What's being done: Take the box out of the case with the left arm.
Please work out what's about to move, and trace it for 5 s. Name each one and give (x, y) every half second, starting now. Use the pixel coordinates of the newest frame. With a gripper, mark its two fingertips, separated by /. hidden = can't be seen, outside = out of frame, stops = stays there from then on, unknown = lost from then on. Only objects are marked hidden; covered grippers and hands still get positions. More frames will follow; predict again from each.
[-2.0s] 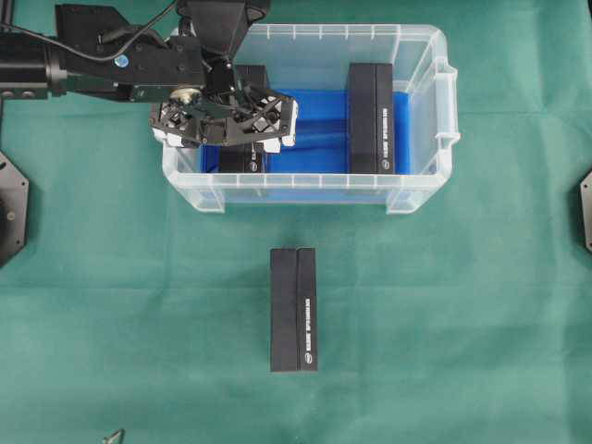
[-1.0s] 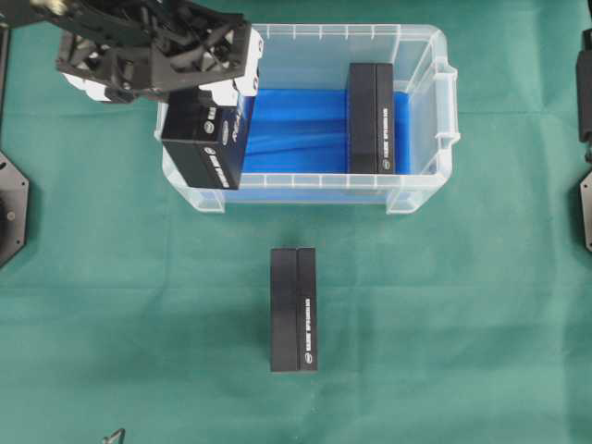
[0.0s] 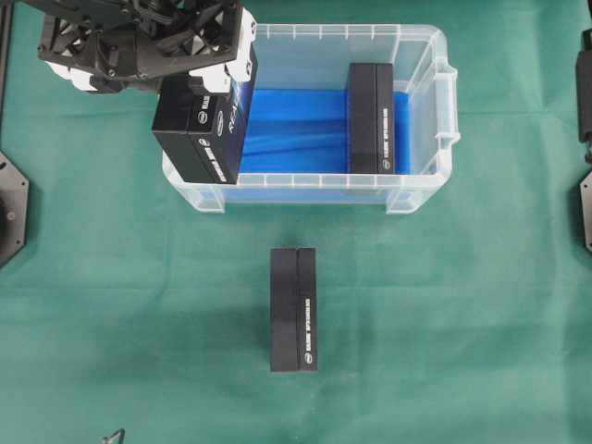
black RealSense box: (205, 110) (205, 110) (205, 115) (202, 145) (191, 225) (184, 287) (187, 294) (205, 292) (210, 291) (213, 291) (215, 293)
robot's left gripper: (168, 81)/(229, 82) (167, 80)/(229, 81) (167, 81)/(229, 83) (169, 116)/(231, 123) (151, 232)/(215, 238) (141, 293)/(206, 298) (151, 301)/(208, 304) (178, 303)/(227, 306) (187, 306)/(234, 310) (184, 309)/(246, 313) (192, 313)/(254, 316)

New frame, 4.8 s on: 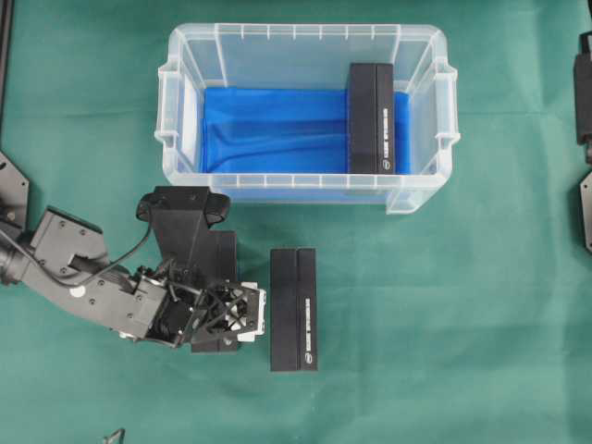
robot's left gripper: (188, 312)/(249, 315) (170, 303)/(236, 306) (143, 270)/(216, 274) (97, 262)/(169, 268) (5, 227)/(74, 233) outside/(64, 240) (8, 142)/(75, 151) (1, 106)/(70, 111) (13, 108)/(81, 112) (23, 105)/(92, 109) (97, 100)/(166, 103)

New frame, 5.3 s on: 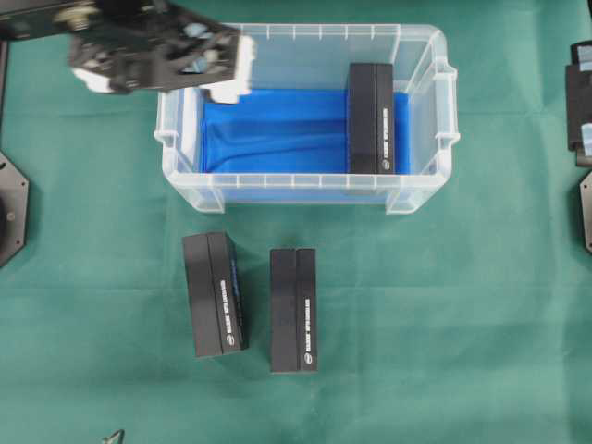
robot's left gripper: (172, 80)/(242, 86) (298, 65)/(368, 79) (359, 91)/(427, 106) (357, 90)/(425, 104) (357, 91)/(425, 104) (357, 90)/(425, 104) (353, 91)/(422, 104) (354, 99)/(420, 113) (343, 114)/(405, 126) (346, 117)/(408, 127) (337, 127)/(397, 137)

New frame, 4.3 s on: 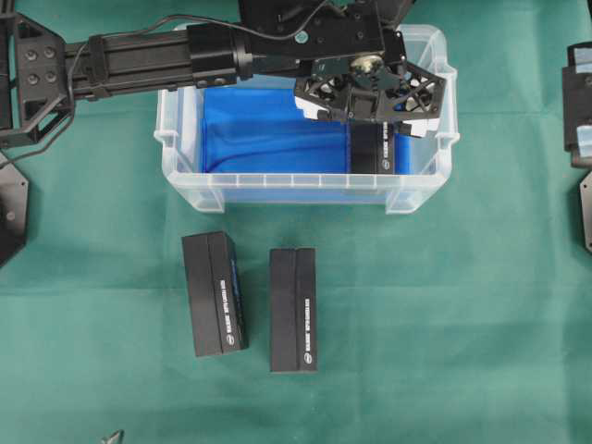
black RealSense box: (372, 118) (369, 118) (366, 118) (364, 118) (369, 113) (376, 107) (377, 97) (375, 90) (375, 89) (378, 102) (385, 134)
robot's left gripper: (347, 115)/(410, 126) (343, 123)/(404, 133) (342, 129)/(398, 137) (349, 132)/(393, 138) (350, 127)/(396, 133) (357, 95)/(411, 101) (355, 77)/(417, 82) (349, 76)/(412, 81) (350, 75)/(413, 80) (350, 75)/(412, 79) (362, 118)/(426, 121)

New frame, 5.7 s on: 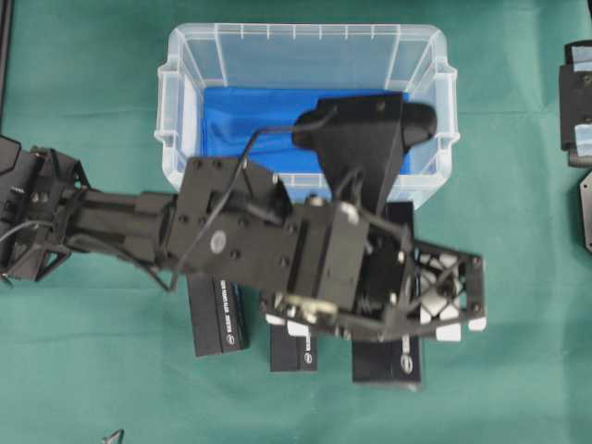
black RealSense box: (385, 294) (384, 296) (387, 298) (370, 298) (364, 304) (364, 304) (370, 311) stops
robot's left gripper: (355, 304)/(423, 305) (354, 307)/(418, 309) (361, 309)/(416, 311) (352, 308)/(401, 309) (347, 315)/(394, 315) (348, 315)/(395, 316) (341, 316)/(405, 316) (341, 314)/(405, 314) (336, 294)/(411, 295) (313, 309)/(387, 315) (185, 323)/(262, 326)

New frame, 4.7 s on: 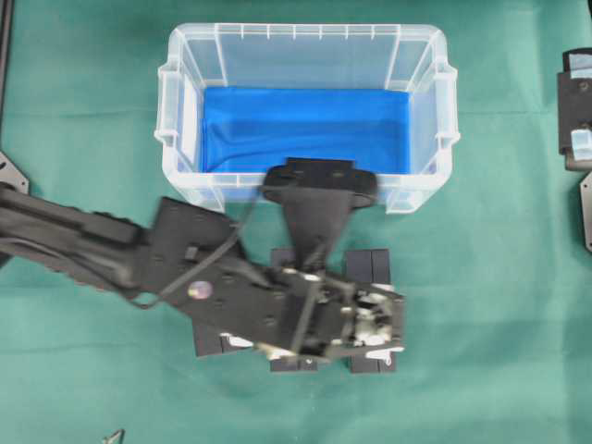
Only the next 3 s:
robot's left gripper: (281, 314)/(356, 321) (121, 314)/(197, 317) (11, 290)/(84, 296) (5, 244)/(77, 248) (1, 156)/(71, 158) (8, 116)/(79, 117) (14, 116)/(85, 117)

